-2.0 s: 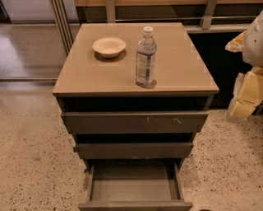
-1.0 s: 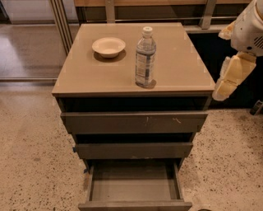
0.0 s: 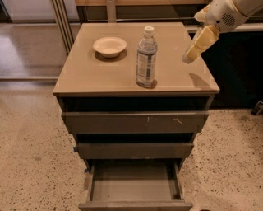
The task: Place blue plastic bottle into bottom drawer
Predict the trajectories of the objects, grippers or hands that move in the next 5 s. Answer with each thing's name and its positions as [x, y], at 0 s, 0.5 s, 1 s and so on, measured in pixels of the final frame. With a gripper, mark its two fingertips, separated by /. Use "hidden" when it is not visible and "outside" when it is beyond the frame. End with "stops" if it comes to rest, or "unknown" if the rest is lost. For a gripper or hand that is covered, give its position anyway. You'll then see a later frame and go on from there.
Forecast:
clear plastic bottle with blue label: [147, 60] [146, 60] [146, 60] [146, 60] [146, 60] [146, 60] [146, 59] [146, 60] [148, 63] [151, 71] [152, 76]
robot gripper with yellow fingers: [186, 61]/[195, 16] [169, 54]/[178, 15] [156, 57]/[166, 16] [147, 63]/[157, 20] [141, 67]/[151, 26] [138, 67]/[146, 34] [138, 60]/[142, 44] [139, 62]/[142, 44] [141, 68]/[144, 45] [145, 75]/[145, 49] [148, 80]/[146, 56]

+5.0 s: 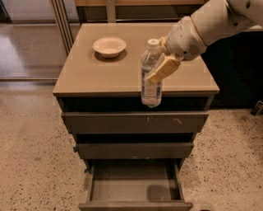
clear plastic bottle with blue label: [152, 76] [158, 102] [165, 139] [163, 148] [161, 157] [160, 165] [157, 171] [153, 176] [147, 181] [145, 183] [145, 183]
robot gripper with yellow fingers: [148, 80]/[146, 56] [153, 108]/[150, 85] [161, 145]/[158, 124] [159, 154]/[157, 134] [158, 163]/[155, 145] [156, 171]/[154, 153] [154, 177]/[152, 160] [150, 181]/[148, 165] [143, 185]/[142, 170] [142, 187]/[141, 172] [142, 188]/[140, 173]

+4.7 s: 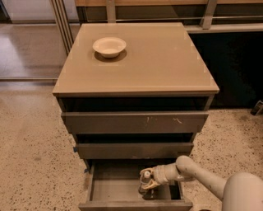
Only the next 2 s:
robot gripper with yellow fingers: [142, 188]/[140, 173] [142, 188]/[140, 173] [142, 188]/[140, 173] [143, 189]/[140, 169] [148, 196]/[142, 162]

